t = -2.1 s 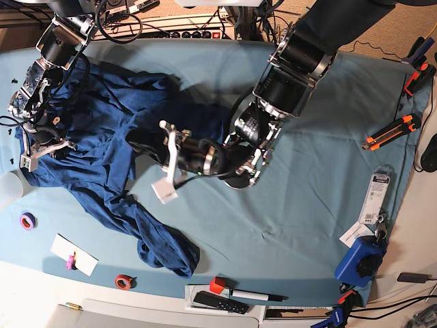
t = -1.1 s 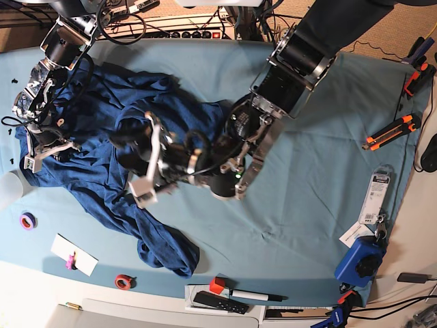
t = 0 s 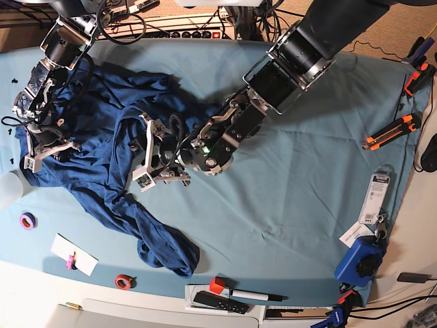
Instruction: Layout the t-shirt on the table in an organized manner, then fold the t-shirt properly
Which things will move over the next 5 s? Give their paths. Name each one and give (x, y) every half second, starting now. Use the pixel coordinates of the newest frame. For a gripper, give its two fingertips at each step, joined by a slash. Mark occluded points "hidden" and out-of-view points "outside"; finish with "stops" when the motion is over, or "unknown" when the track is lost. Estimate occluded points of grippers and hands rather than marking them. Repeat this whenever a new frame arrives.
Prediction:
robot's left gripper: (143, 167)/(131, 150) (141, 158)/(132, 145) (133, 160)/(133, 159) (143, 220)/(142, 219) (192, 269)/(191, 269) (211, 209)/(195, 202) (193, 195)/(177, 188) (193, 195)/(177, 189) (190, 192)/(176, 187) (169, 173)/(156, 162) (179, 189)/(178, 188)

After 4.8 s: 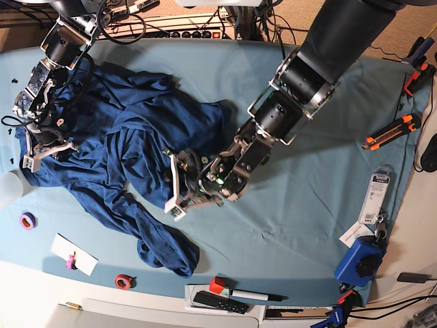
blue t-shirt: (116, 151) (116, 151) (123, 155) (132, 160) stops
robot's left gripper: (181, 190)/(168, 178) (178, 187)/(177, 186) (226, 223)/(225, 222) (258, 239)/(256, 238) (258, 231)/(244, 224) (227, 214)/(215, 208) (232, 230)/(222, 228) (204, 188)/(197, 187) (202, 172)/(196, 171) (210, 172)/(204, 171) (210, 172)/(204, 171)
robot's right gripper: (69, 154)/(68, 153) (69, 154)/(68, 153) (69, 154)/(68, 153) (69, 154)/(68, 153) (74, 156)/(67, 154) (49, 158)/(45, 155) (49, 154)/(48, 151) (71, 139)/(70, 137) (76, 117)/(75, 115) (46, 123)/(45, 119) (56, 128)/(53, 120)

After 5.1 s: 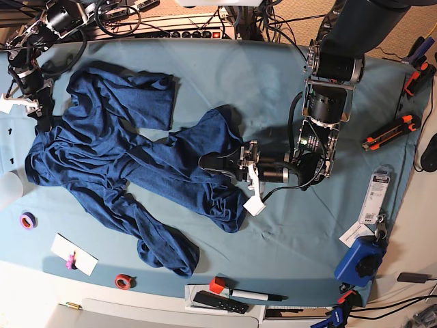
robot's left gripper: (210, 172)/(204, 171) (227, 179)/(220, 177) (259, 173)/(252, 172) (252, 174)/(241, 171) (226, 164)/(216, 158) (223, 157)/(221, 156) (222, 157)/(221, 156) (231, 170)/(230, 169) (245, 162)/(244, 159) (232, 122)/(231, 118) (267, 202)/(265, 198)
robot's right gripper: (54, 129)/(52, 121) (56, 135)/(56, 134) (23, 131)/(23, 130) (21, 131)/(20, 130) (21, 131)/(20, 130) (21, 131)/(20, 130) (21, 131)/(20, 130) (21, 131)/(20, 130) (21, 130)/(21, 130) (21, 131)/(21, 130) (30, 135)/(29, 134)

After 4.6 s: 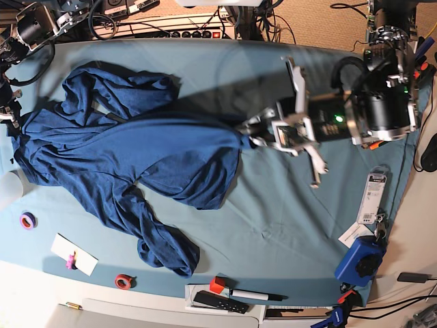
blue t-shirt: (124, 155) (129, 159) (133, 163) (134, 172) (135, 176) stops
robot's left gripper: (239, 135)/(238, 131) (264, 222)/(262, 218) (211, 264)/(209, 262) (214, 324)/(212, 323) (238, 314)/(236, 313) (245, 275)/(226, 264) (225, 202)/(212, 195) (226, 201)/(209, 185) (198, 182)/(184, 163) (186, 184)/(170, 166) (187, 176)/(172, 159)
robot's right gripper: (22, 131)/(22, 130) (31, 134)/(31, 134) (28, 132)/(27, 131) stops

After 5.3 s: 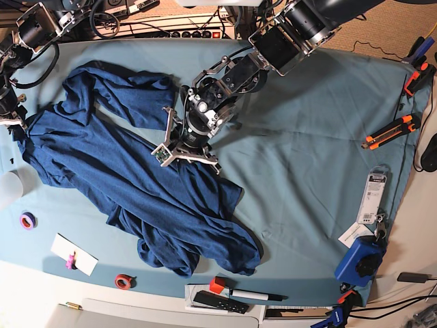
robot's left gripper: (179, 167)/(177, 164) (183, 172)/(176, 163) (188, 176)/(178, 165) (198, 179)/(197, 178) (204, 199)/(203, 198) (226, 211)/(226, 209) (243, 232)/(242, 231) (247, 257)/(237, 242) (241, 225)/(231, 208) (244, 191)/(233, 175) (231, 200)/(218, 187)

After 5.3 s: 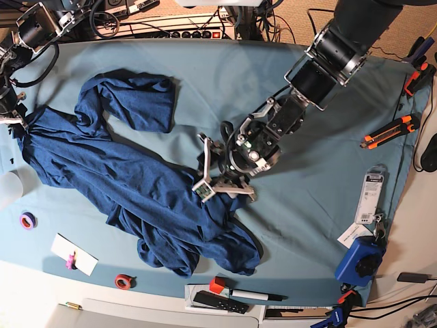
blue t-shirt: (138, 180) (138, 180) (139, 179) (144, 175) (145, 172) (145, 172) (145, 172) (146, 172) (147, 172) stops
robot's left gripper: (212, 188)/(200, 174) (224, 197)/(218, 192) (223, 202)/(222, 201) (219, 135)/(219, 133) (263, 177)/(251, 154) (259, 157)/(242, 139) (235, 156)/(216, 139) (247, 152)/(228, 138) (270, 159)/(250, 147) (284, 160)/(269, 150) (283, 154)/(279, 151)

